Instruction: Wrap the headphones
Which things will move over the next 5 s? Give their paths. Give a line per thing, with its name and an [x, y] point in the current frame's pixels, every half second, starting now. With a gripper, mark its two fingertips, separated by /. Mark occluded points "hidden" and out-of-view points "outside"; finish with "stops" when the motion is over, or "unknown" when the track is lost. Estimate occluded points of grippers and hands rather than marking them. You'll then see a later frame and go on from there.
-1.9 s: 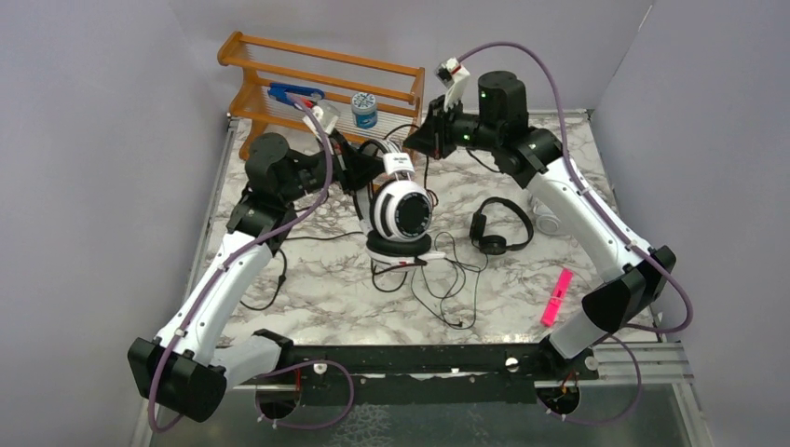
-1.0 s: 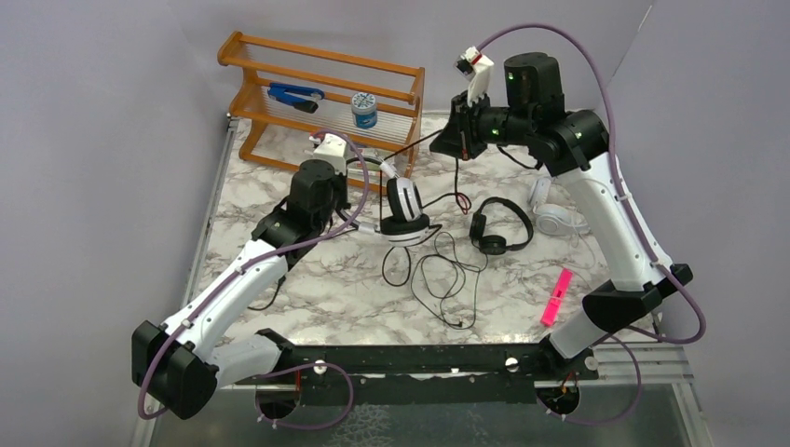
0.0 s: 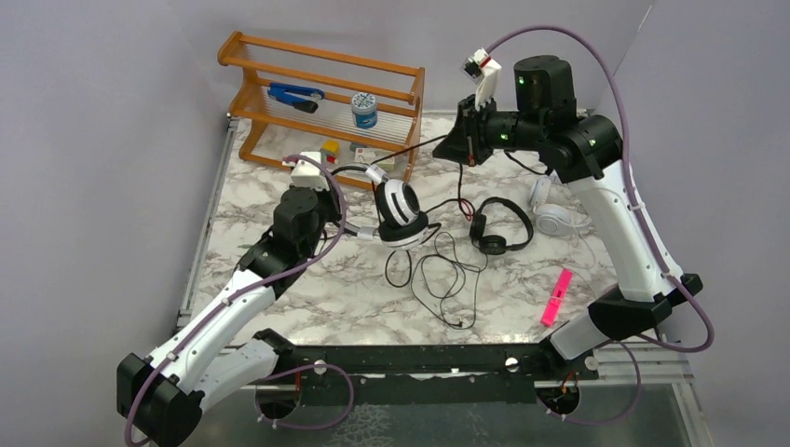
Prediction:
white and black wired headphones: [384, 207] [379, 202] [374, 196] [373, 177] [374, 135] [370, 131] [370, 132] [368, 149] [375, 171] [377, 178] [377, 198]
robot's left gripper: [334, 186]/[336, 186] [333, 198]/[334, 198] [316, 190]/[317, 190] [313, 178]/[314, 177] [308, 134]/[309, 134] [304, 123]/[305, 123] [308, 117]/[309, 117] [312, 117]/[313, 117] [327, 167]/[329, 167] [324, 156]/[325, 156] [330, 185]/[331, 185]
robot's right gripper: [436, 151]/[436, 150] [428, 133]/[429, 132] [427, 159]/[427, 159] [396, 183]/[396, 182] [385, 205]/[385, 205] [385, 211]/[386, 210] [415, 164]/[417, 163] [394, 206]/[395, 204] [474, 180]/[477, 179] [443, 195]/[466, 187] [380, 198]/[406, 178]

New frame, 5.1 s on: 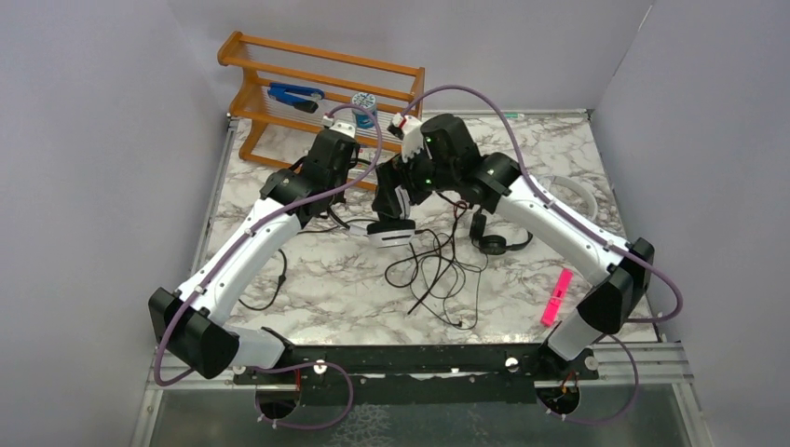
white and black wired headphones: [377, 204] [376, 211] [375, 212] [377, 219] [379, 226] [381, 227] [377, 217] [362, 194] [360, 168] [361, 153] [362, 146]
robot's left gripper: [330, 186]/[331, 186] [331, 198]/[333, 198] [331, 192]/[332, 192] [333, 207]/[336, 208] [321, 214]/[336, 217] [335, 223]/[335, 223] [329, 218]/[330, 218] [316, 200]/[316, 200] [311, 179]/[312, 179] [312, 171]/[313, 170] [312, 164]/[312, 163]
robot's right gripper: [374, 205]/[401, 185] [381, 214]/[405, 195] [381, 214]/[397, 204] [400, 220]/[411, 210] [396, 217]/[408, 207] [400, 207]/[410, 195] [388, 206]/[407, 176] [417, 181]/[447, 156] [422, 229]/[445, 217] [402, 261]/[418, 245] [400, 252]/[418, 230]

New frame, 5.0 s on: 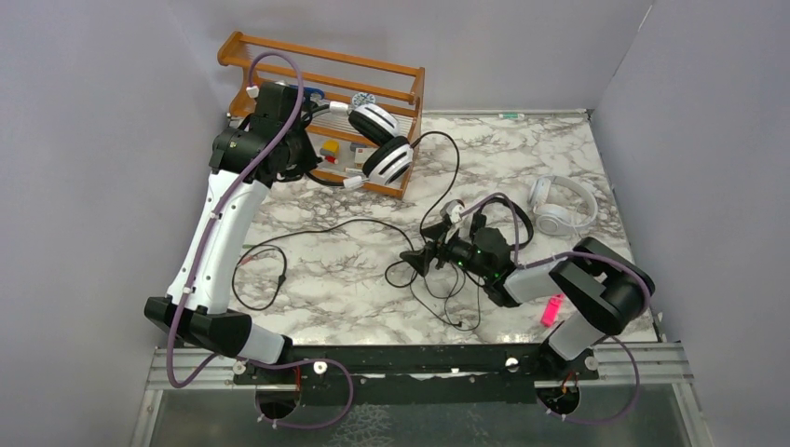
white and black wired headphones: [362, 146] [362, 141] [341, 151] [344, 135] [346, 95] [373, 154] [407, 226] [379, 226] [377, 177] [380, 138] [384, 122]
robot's left gripper: [312, 164]/[312, 163] [309, 158]/[310, 157] [292, 170]/[293, 170] [306, 158]/[307, 158] [332, 106]/[333, 105] [373, 147]/[374, 147] [382, 204]/[382, 205] [333, 202]/[333, 202] [320, 166]/[321, 166] [332, 138]/[332, 138] [338, 137]/[339, 137]
robot's right gripper: [400, 252]/[419, 230] [422, 240]/[422, 239] [413, 215]/[413, 215] [357, 300]/[357, 299] [392, 276]/[393, 275] [407, 214]/[408, 213] [421, 183]/[421, 183] [426, 179]/[426, 178] [432, 226]/[432, 226] [419, 238]/[425, 224] [431, 219]/[431, 210]

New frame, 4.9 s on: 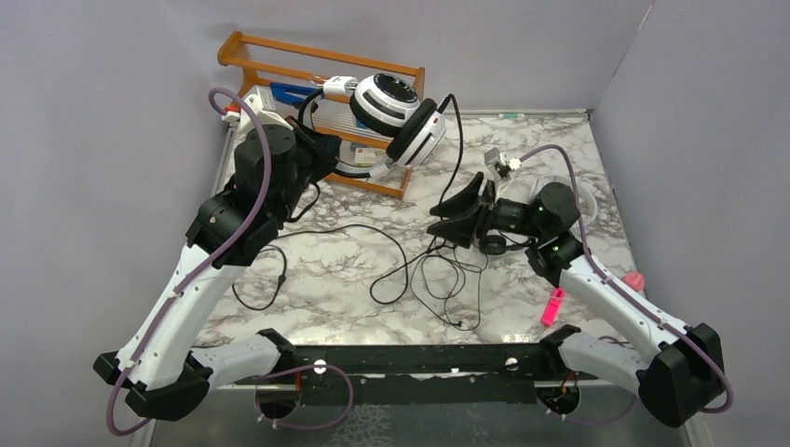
white and black wired headphones: [380, 126] [400, 107] [414, 96] [409, 80] [407, 75] [406, 72] [403, 80] [400, 93] [395, 150] [382, 203] [375, 209]
robot's left gripper: [337, 138]/[338, 137] [364, 122]/[365, 122] [389, 115]/[390, 115] [403, 103]/[403, 102] [417, 99]/[417, 98] [419, 96]/[419, 96] [402, 93]/[402, 92] [394, 109]/[394, 109] [380, 119]/[381, 119] [342, 171]/[342, 172] [330, 160]/[331, 160]
robot's right gripper: [428, 226]/[430, 210] [418, 191]/[418, 190] [399, 191]/[399, 189] [398, 207]/[404, 193] [388, 218]/[391, 201] [367, 232]/[367, 210] [398, 216]/[398, 215] [437, 205]/[437, 205] [449, 196]/[450, 196] [432, 173]/[432, 173] [408, 185]/[408, 185]

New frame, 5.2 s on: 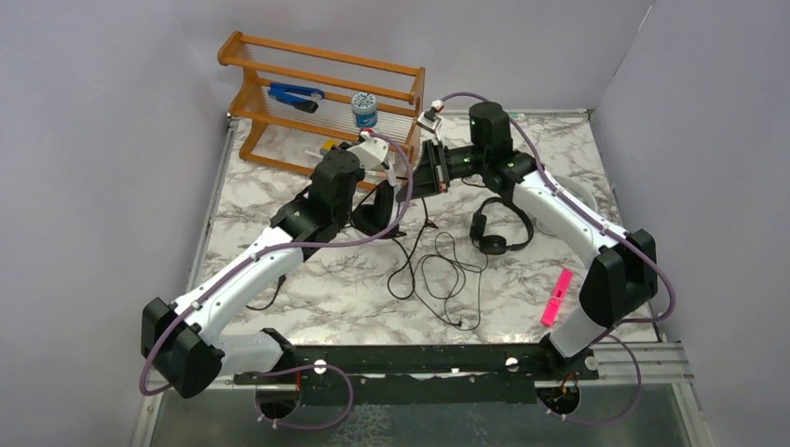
white and black wired headphones: [375, 204] [399, 159] [413, 115] [421, 91] [422, 77] [420, 76] [414, 82] [417, 74] [403, 142] [390, 210] [387, 214]
robot's left gripper: [328, 157]/[329, 157] [339, 138]/[340, 138] [344, 109]/[345, 109] [360, 88]/[360, 87] [360, 74]/[361, 73] [361, 69]/[362, 69] [348, 70]/[349, 70] [340, 60]/[341, 59] [349, 75]/[350, 75] [364, 153]/[365, 154] [344, 165]/[345, 166]
robot's right gripper: [396, 198]/[397, 198] [377, 198]/[378, 197] [376, 225]/[380, 220] [370, 232]/[376, 217] [352, 241]/[357, 222] [355, 235]/[355, 233] [395, 250]/[396, 250] [392, 278]/[392, 278] [409, 260]/[410, 259] [432, 208]/[432, 207] [445, 190]/[446, 189]

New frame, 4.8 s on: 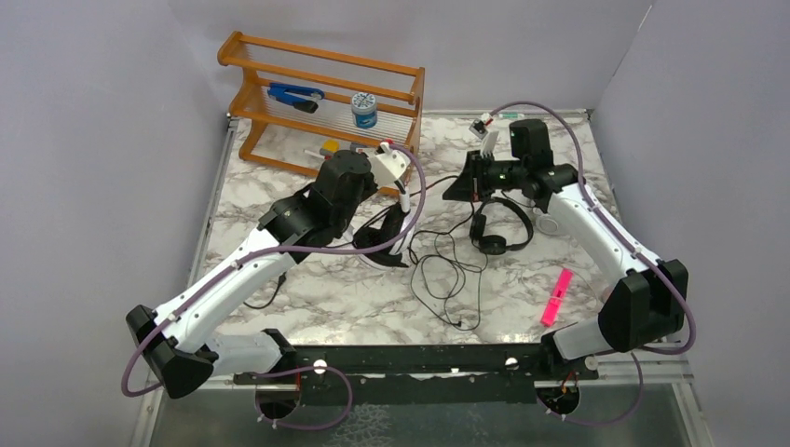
white and black wired headphones: [383, 225] [394, 196] [409, 168] [427, 141] [438, 120] [436, 109] [433, 105] [421, 101] [420, 98] [414, 98] [416, 129]
robot's left gripper: [349, 171]/[349, 172] [336, 157]/[337, 157] [356, 138]/[357, 138] [372, 123]/[373, 123] [372, 108]/[372, 107] [371, 98]/[372, 97] [368, 97]/[369, 97] [349, 97]/[349, 97] [348, 91]/[349, 90] [336, 90]/[337, 89] [352, 103]/[353, 103]
robot's right gripper: [445, 195]/[445, 195] [437, 187]/[437, 187] [400, 221]/[400, 220] [385, 243]/[387, 236] [383, 250]/[389, 228] [368, 247]/[378, 225] [357, 233]/[368, 215] [381, 247]/[381, 247] [411, 267]/[412, 267] [414, 250]/[414, 249] [441, 224]/[442, 224]

